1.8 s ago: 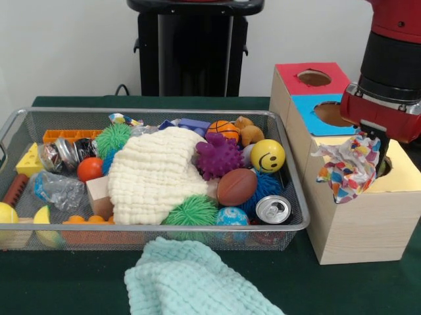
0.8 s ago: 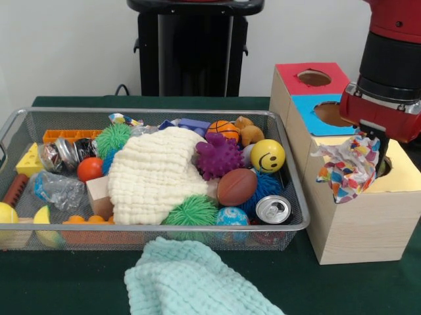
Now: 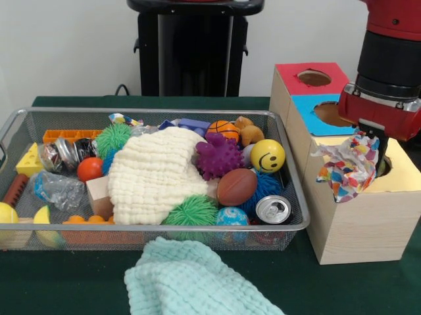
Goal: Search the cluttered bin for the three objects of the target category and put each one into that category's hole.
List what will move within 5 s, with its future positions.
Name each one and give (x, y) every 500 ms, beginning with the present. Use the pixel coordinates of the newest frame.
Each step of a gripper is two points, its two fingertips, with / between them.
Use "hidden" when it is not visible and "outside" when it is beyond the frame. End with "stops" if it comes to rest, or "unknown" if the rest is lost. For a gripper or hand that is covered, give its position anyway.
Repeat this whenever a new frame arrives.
crumpled polka-dot paper: (350, 167) (349, 165) (347, 163) (347, 160) (341, 149) (332, 142) (328, 137) (340, 137) (351, 140) (352, 150) (342, 166)
gripper: (363, 173)/(363, 173) (361, 172)/(361, 172) (358, 169)/(358, 169) (356, 167)/(356, 167) (347, 158)/(347, 158) (326, 139)/(326, 139) (328, 139)/(328, 139) (348, 143)/(348, 143) (373, 154)/(373, 154) (363, 177)/(363, 177) (353, 200)/(353, 200)

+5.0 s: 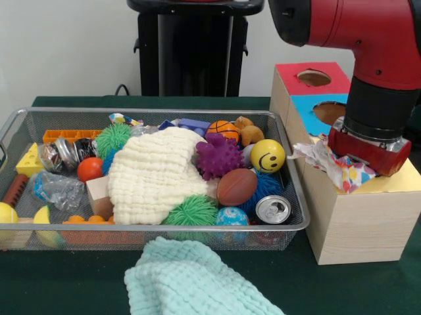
gripper: (353, 200)/(353, 200) (348, 197)/(348, 197) (346, 195)/(346, 195) (345, 194)/(345, 194) (345, 196)/(345, 196) (344, 196)/(344, 196) (344, 196)/(344, 196) (344, 191)/(344, 191) (347, 173)/(347, 173) (343, 147)/(343, 147) (330, 138)/(330, 138)

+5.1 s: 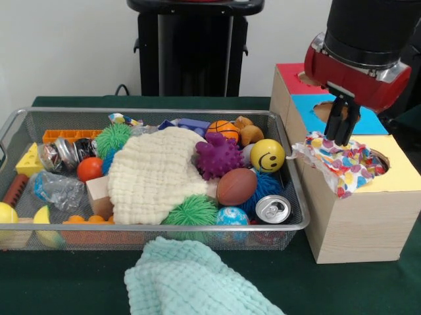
gripper: (331, 139)/(331, 139) (334, 149)/(334, 149) (331, 157)/(331, 157) (326, 166)/(326, 166) (335, 167)/(335, 167) (348, 156)/(348, 156) (340, 148)/(340, 148) (332, 158)/(332, 158) (330, 177)/(330, 177) stops

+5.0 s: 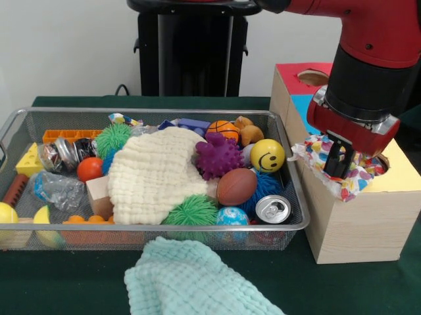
crumpled polka-dot paper: (341, 165) (343, 163) (348, 152) (350, 146) (352, 154) (363, 170) (371, 171) (369, 171) (358, 169) (351, 162) (350, 161)
gripper: (330, 177)/(330, 177) (334, 175)/(334, 175) (348, 154)/(348, 154) (352, 148)/(352, 148) (352, 160)/(352, 160) (361, 197)/(361, 197) (362, 198)/(362, 198) (359, 196)/(359, 196) (344, 192)/(344, 192) (341, 174)/(341, 174) (339, 160)/(339, 160)

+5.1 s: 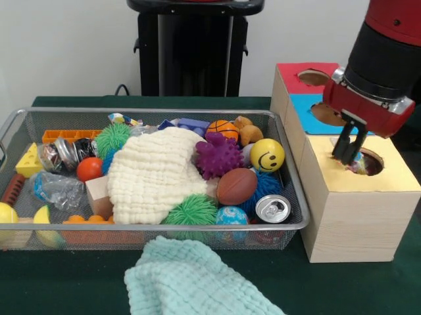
gripper: (335, 158)/(335, 158) (315, 157)/(315, 157) (324, 165)/(324, 165) (328, 167)/(328, 167) (327, 168)/(327, 168) (327, 168)/(327, 168) (328, 167)/(328, 167) (332, 162)/(332, 162) (328, 156)/(328, 156) (327, 154)/(327, 154) (334, 160)/(334, 160)

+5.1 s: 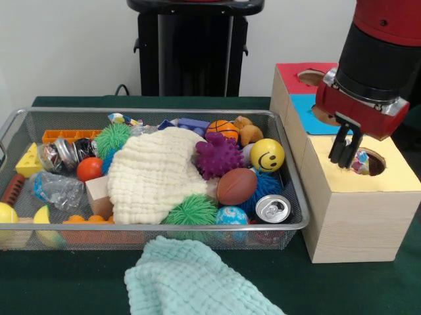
gripper: (335, 161)/(335, 161) (340, 172)/(340, 172) (341, 171)/(341, 171) (345, 171)/(345, 171) (345, 170)/(345, 170) (346, 163)/(346, 163) (346, 145)/(346, 145) (350, 161)/(350, 161) (348, 186)/(348, 186) (351, 191)/(351, 191) (345, 192)/(345, 192)

